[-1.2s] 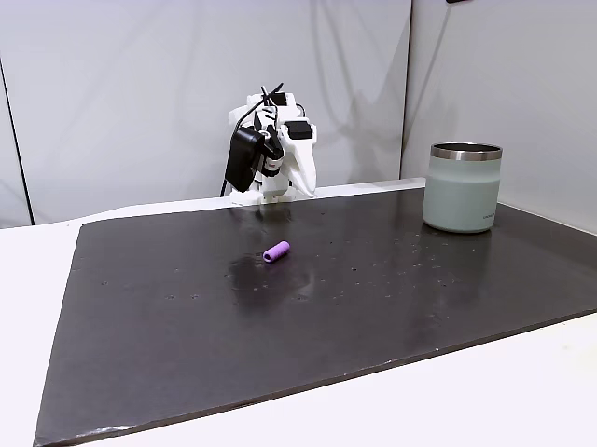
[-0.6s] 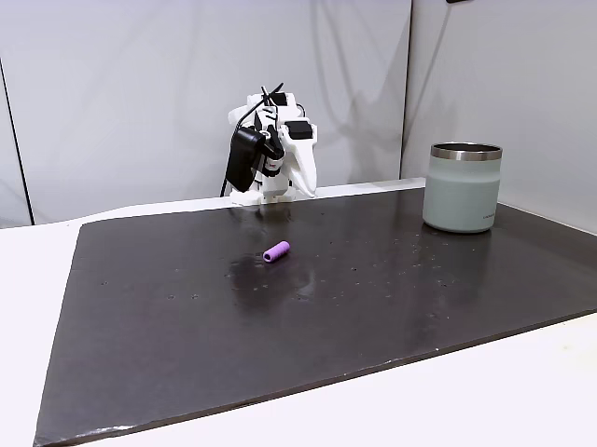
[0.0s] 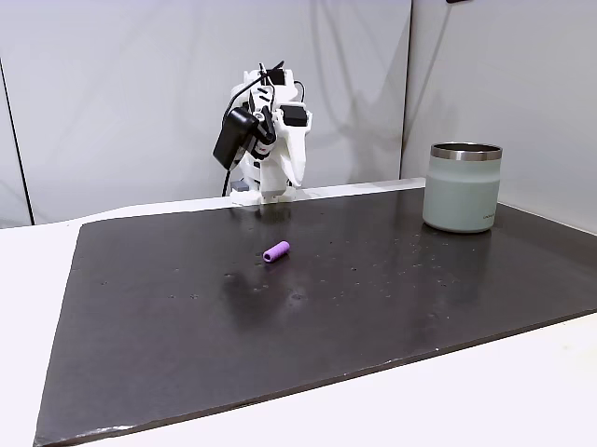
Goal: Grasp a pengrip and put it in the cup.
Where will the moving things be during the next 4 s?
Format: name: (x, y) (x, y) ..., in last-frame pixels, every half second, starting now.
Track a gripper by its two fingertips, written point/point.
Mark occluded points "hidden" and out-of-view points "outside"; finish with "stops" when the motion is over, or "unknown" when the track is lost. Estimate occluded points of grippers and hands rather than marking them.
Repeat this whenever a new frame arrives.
purple pen grip: (276, 251) (276, 251) (276, 251) (276, 251) (271, 249) (298, 215) (386, 143) (452, 111) hidden
white robot gripper: (297, 186)/(300, 184) (283, 222)/(286, 220) (281, 228)/(295, 226) (273, 239)/(293, 239) (265, 246)/(280, 249) (294, 214)/(304, 216) (381, 144)/(392, 143) (447, 112)/(457, 109) (465, 119)/(487, 106)

